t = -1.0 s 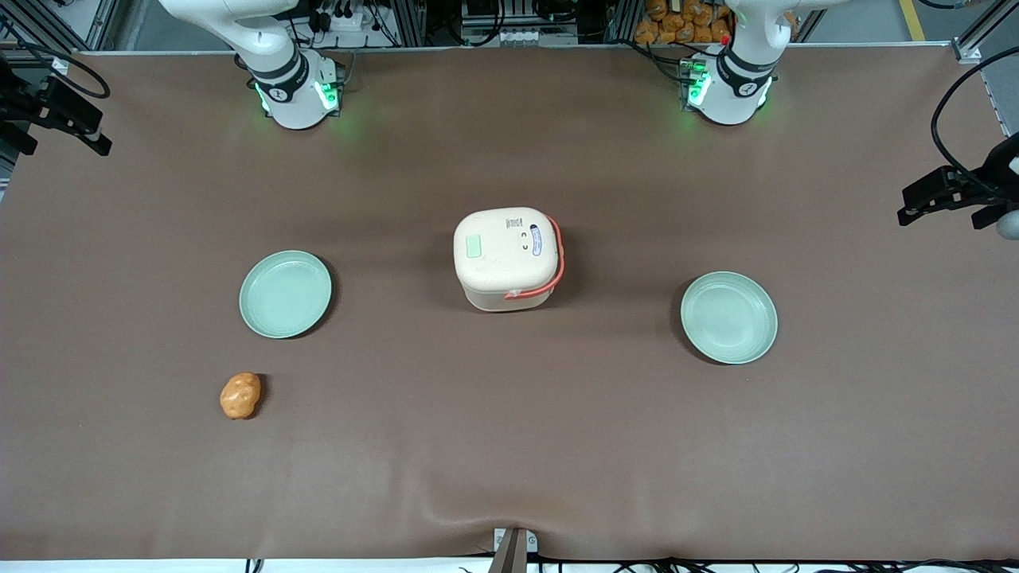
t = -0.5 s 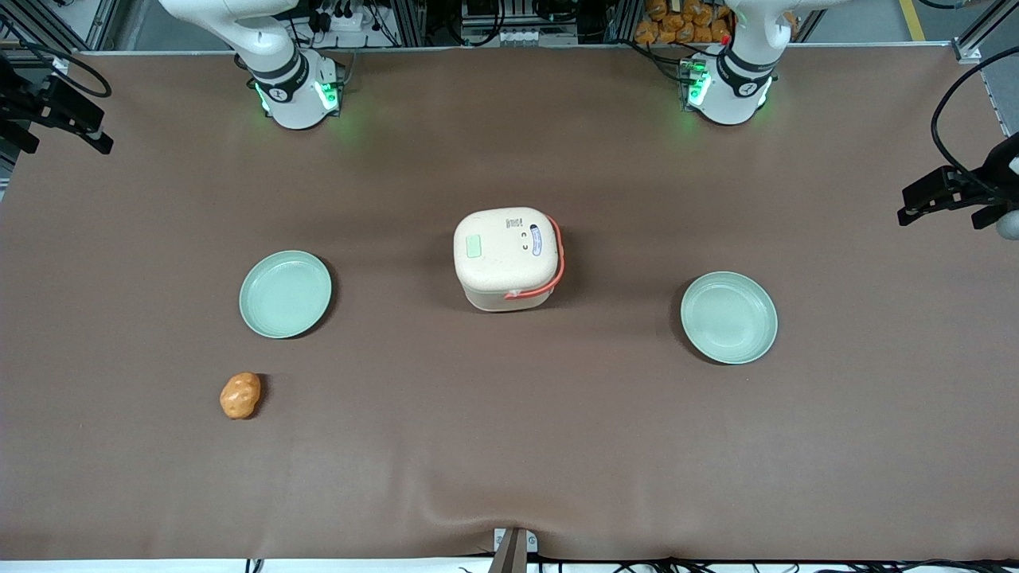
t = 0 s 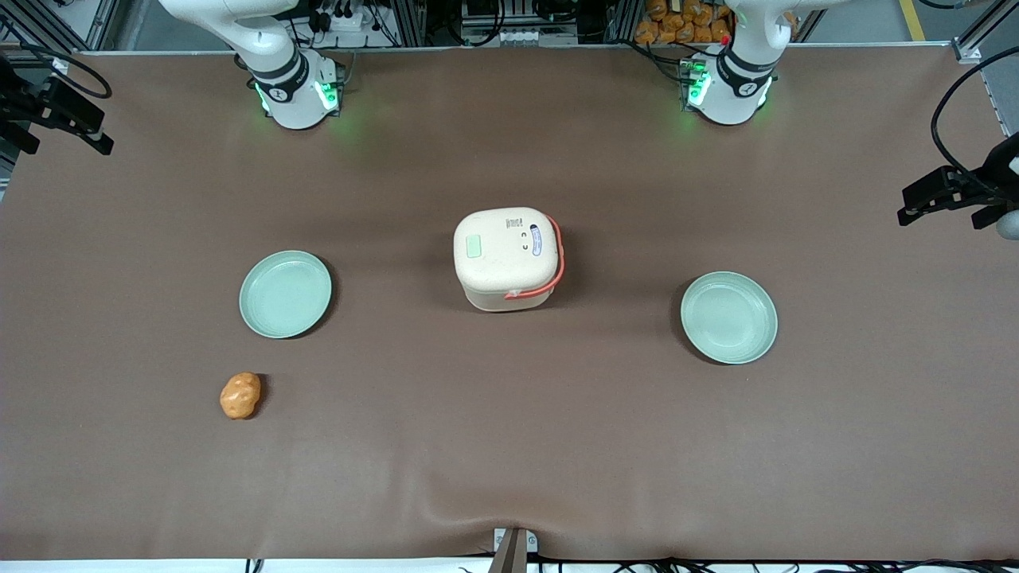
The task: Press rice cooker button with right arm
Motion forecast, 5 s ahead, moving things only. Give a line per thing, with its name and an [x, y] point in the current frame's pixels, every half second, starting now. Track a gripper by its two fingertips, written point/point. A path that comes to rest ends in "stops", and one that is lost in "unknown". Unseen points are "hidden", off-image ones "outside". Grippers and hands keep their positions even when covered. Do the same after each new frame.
gripper: [41, 149]/[109, 150] [52, 156]/[120, 155] [105, 164]/[172, 157] [240, 193]/[302, 190] [368, 211]/[395, 210] [438, 226]/[438, 226] [453, 241]/[454, 241] [466, 247]/[466, 247] stops

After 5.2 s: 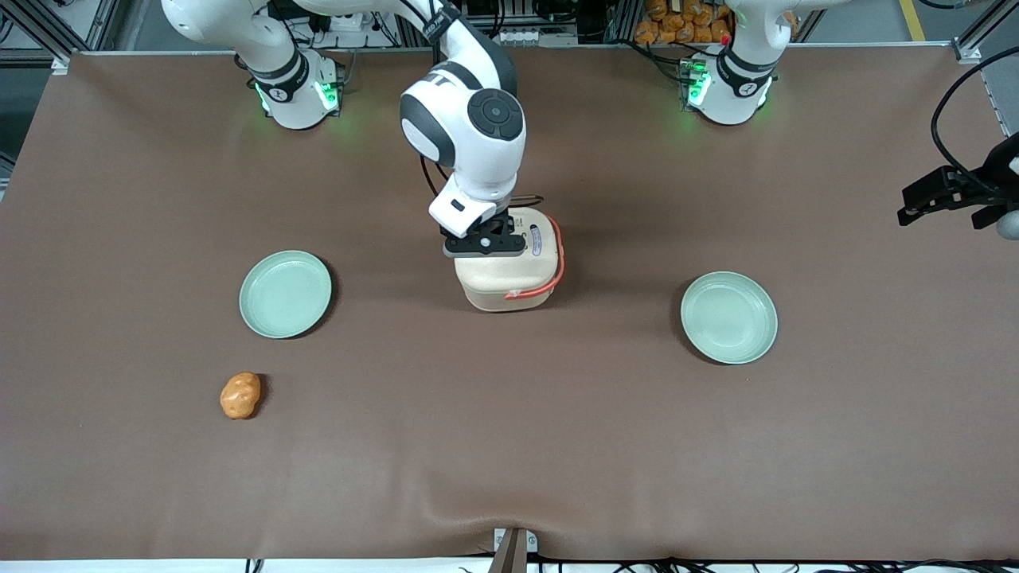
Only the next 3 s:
white rice cooker lid: [506, 250] [511, 242] [549, 220] stops
gripper: [473, 248]/[474, 248] [446, 237]/[464, 238] [362, 200]/[422, 209] [201, 172]/[269, 182] [63, 142]/[133, 144] [37, 145]/[102, 143] [43, 136]/[107, 132]

